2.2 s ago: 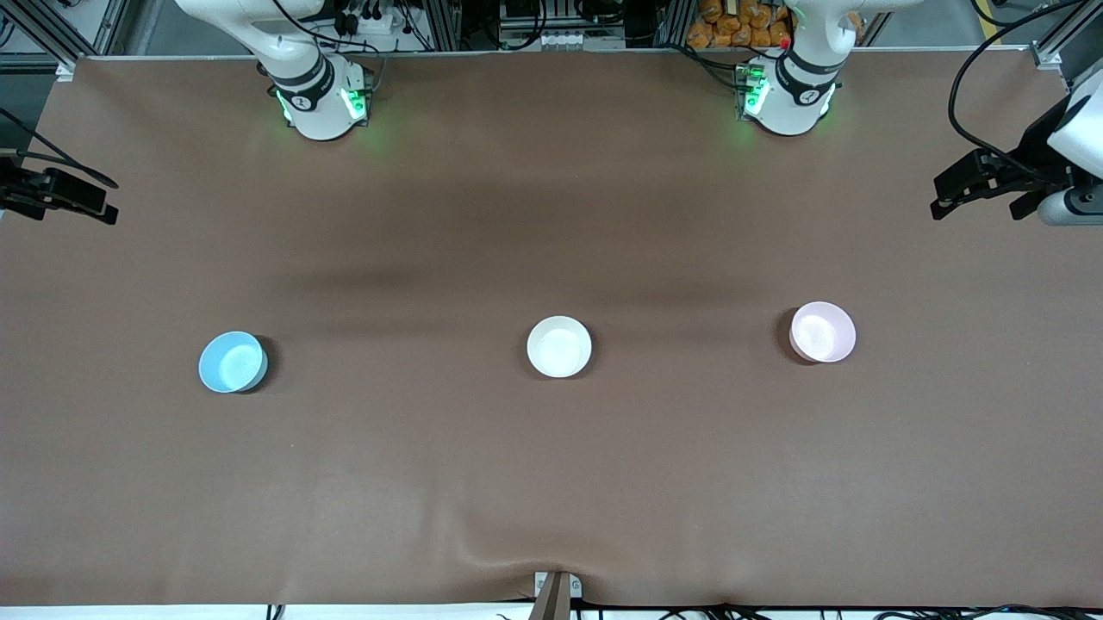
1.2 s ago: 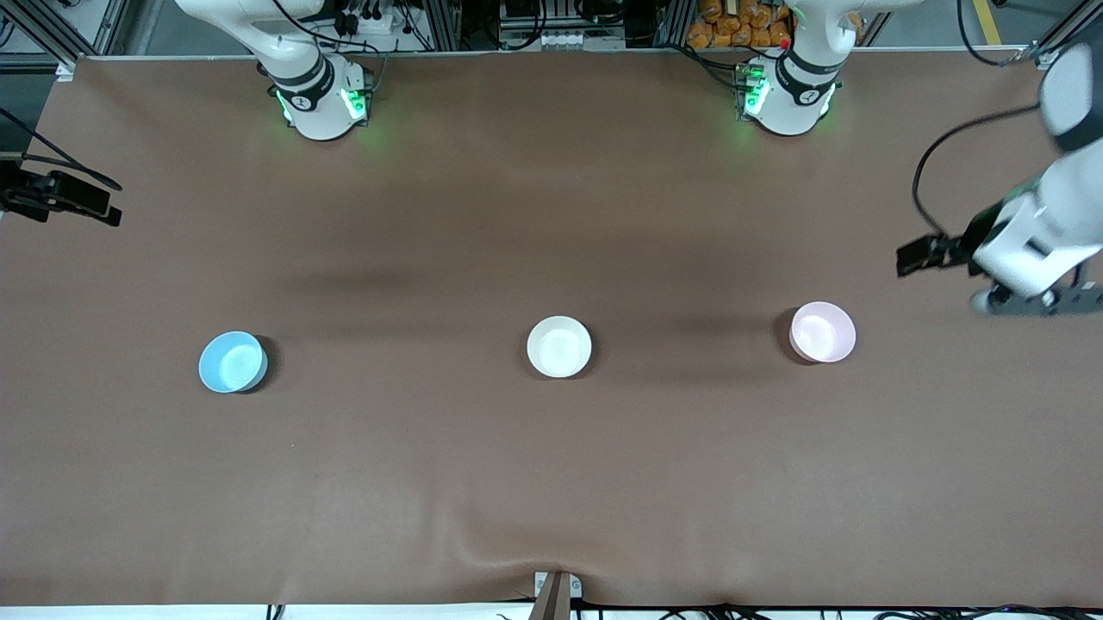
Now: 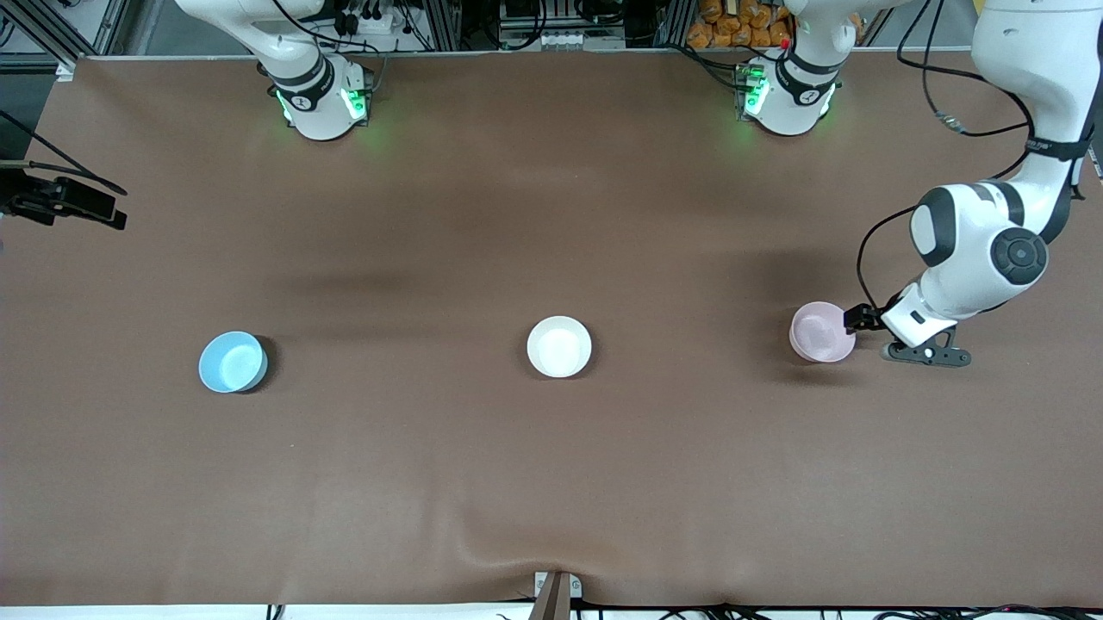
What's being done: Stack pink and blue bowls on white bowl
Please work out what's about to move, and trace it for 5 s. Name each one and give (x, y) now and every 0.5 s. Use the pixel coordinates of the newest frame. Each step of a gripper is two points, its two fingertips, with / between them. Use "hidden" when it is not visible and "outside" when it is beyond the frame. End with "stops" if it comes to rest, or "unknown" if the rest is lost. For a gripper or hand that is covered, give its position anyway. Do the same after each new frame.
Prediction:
pink bowl: (822, 332) (824, 332) (817, 338) (790, 347) (727, 352) (635, 351) (571, 345) (558, 343) stops
robot's left gripper: (850, 332)/(896, 337) (850, 337)/(874, 340) (843, 340)/(846, 341) (826, 351)/(827, 351) (757, 355)/(758, 356) (664, 351)/(665, 351) (590, 339)/(591, 339) (588, 337)/(589, 337) (587, 342)/(588, 342) (584, 346)/(587, 345) (569, 356)/(604, 351)
robot's right gripper: (57, 219)/(122, 223) (67, 231)/(130, 235) (68, 239)/(132, 241) (96, 271)/(156, 270) (139, 319)/(194, 316) (141, 344)/(191, 336) (161, 361)/(205, 350) (185, 361)/(224, 353) (208, 360)/(225, 358) (209, 365)/(210, 365) (190, 373)/(191, 373)

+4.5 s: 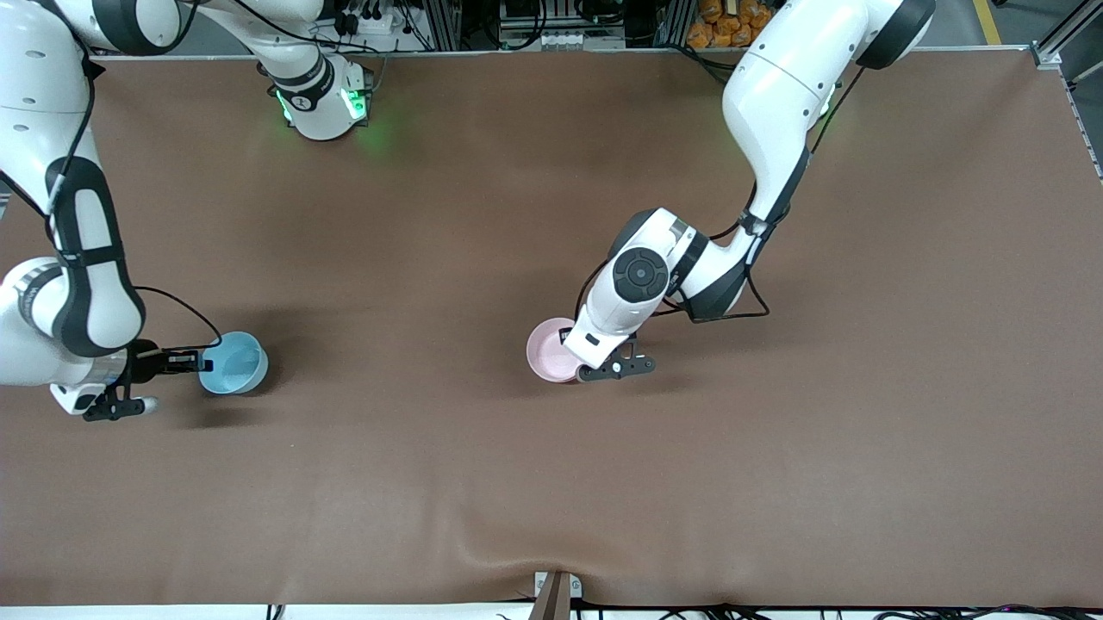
blue bowl: (233, 363) (246, 363) (260, 362) (331, 358) (410, 353) (478, 349) (518, 346) (549, 344) stops
robot's left gripper: (583, 346)/(588, 345) (571, 358)/(609, 352) (643, 372)/(695, 359) (750, 376)/(810, 367) (827, 349)/(889, 345) (881, 243)/(952, 242) (880, 202)/(951, 204) (929, 219)/(1001, 222) (928, 218)/(1001, 221) stops
robot's right gripper: (208, 366)/(209, 365) (190, 373)/(191, 373) (226, 366)/(228, 365) (276, 360)/(277, 359) (357, 356)/(359, 356) (451, 342)/(453, 343) (505, 328)/(506, 328) (531, 327)/(532, 328) (534, 328)/(535, 329) (526, 326)/(541, 334) (418, 333)/(465, 349)

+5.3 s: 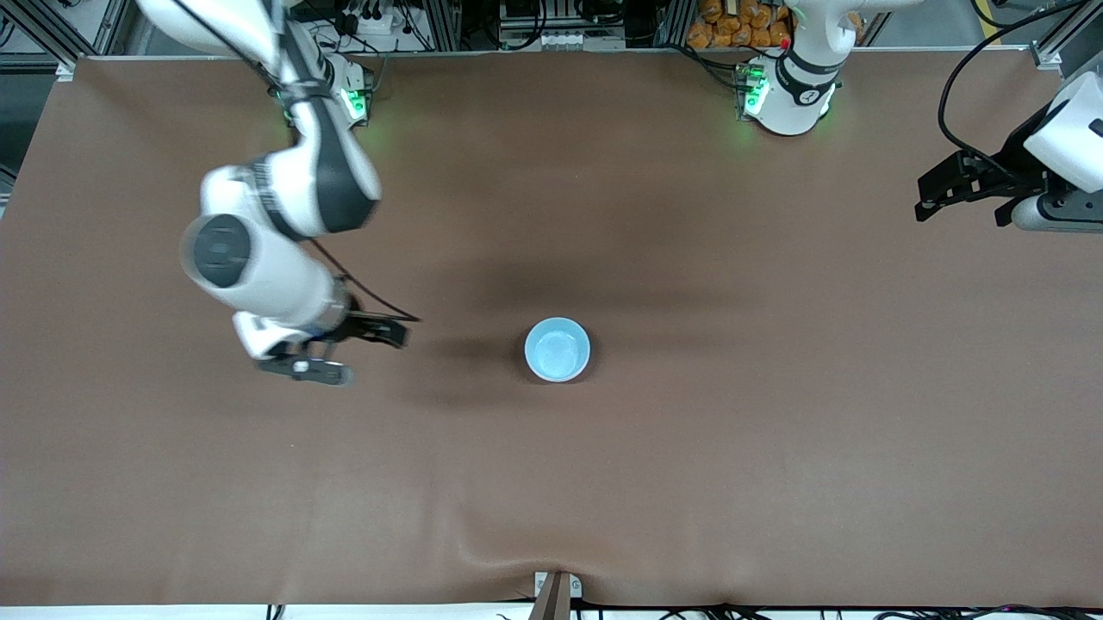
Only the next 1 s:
robot's right gripper: (348, 333)/(399, 342) (194, 317)/(246, 314) (93, 266)/(151, 260)

